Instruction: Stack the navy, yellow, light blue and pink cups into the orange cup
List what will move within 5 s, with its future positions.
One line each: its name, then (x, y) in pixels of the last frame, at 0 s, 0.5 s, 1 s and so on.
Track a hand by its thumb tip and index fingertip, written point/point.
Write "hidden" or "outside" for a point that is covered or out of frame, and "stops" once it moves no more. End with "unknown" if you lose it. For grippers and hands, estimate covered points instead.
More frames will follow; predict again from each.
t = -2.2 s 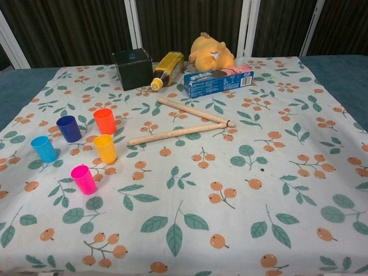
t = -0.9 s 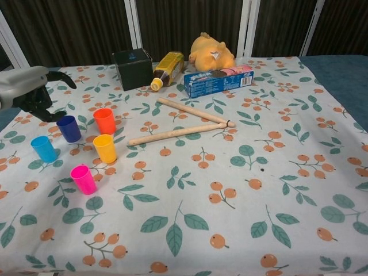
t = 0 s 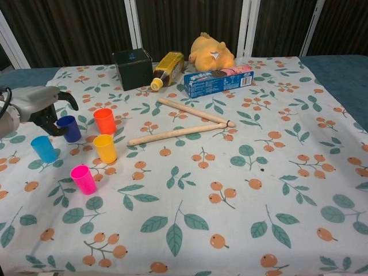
navy cup: (69, 129) (68, 129) (76, 98) (90, 96) (101, 112) (105, 120) stops
yellow cup: (105, 148) (105, 148) (105, 148) (105, 148) (105, 148) (105, 148) (105, 148) (105, 149) (103, 122) (97, 96) (97, 100)
five-fingered robot hand: (67, 129)/(76, 109) (66, 130)/(73, 117) (74, 100)/(79, 85) (88, 98)/(94, 83) (95, 110)/(102, 82) (97, 129)/(110, 94) (99, 151)/(115, 121) (102, 154)/(112, 135) (100, 125)/(105, 108) (94, 99)/(96, 83) (95, 103)/(97, 87)

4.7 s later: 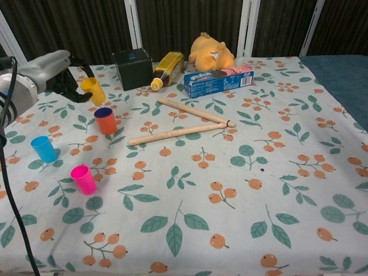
yellow cup: (93, 91) (100, 106) (105, 118) stops
light blue cup: (44, 150) (44, 150) (44, 150) (42, 153) (41, 155) (45, 144) (74, 108) (98, 92) (99, 101) (99, 108) (97, 108)
five-fingered robot hand: (91, 94)/(93, 78) (96, 108)/(99, 88) (93, 116)/(100, 78) (56, 142)/(68, 111) (38, 153)/(49, 134) (40, 141)/(44, 132) (71, 104)/(71, 98) (96, 88)/(96, 82) (96, 97)/(97, 91) (95, 103)/(96, 97) (95, 104)/(96, 98)

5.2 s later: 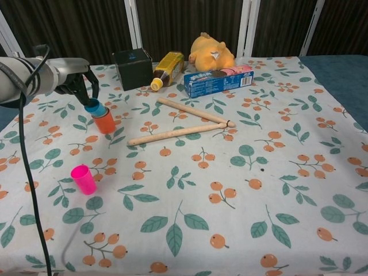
light blue cup: (95, 108) (103, 116) stops
pink cup: (84, 179) (84, 179) (84, 179) (84, 179) (84, 179) (84, 179) (83, 179) (85, 126) (92, 92) (101, 94) (98, 106)
five-fingered robot hand: (93, 104)/(95, 98) (98, 98)/(106, 82) (100, 93)/(114, 61) (51, 171)/(85, 121) (64, 189)/(91, 144) (74, 189)/(94, 158) (77, 188)/(91, 170) (81, 132)/(91, 119) (90, 97)/(96, 84) (100, 98)/(103, 84) (97, 110)/(101, 97)

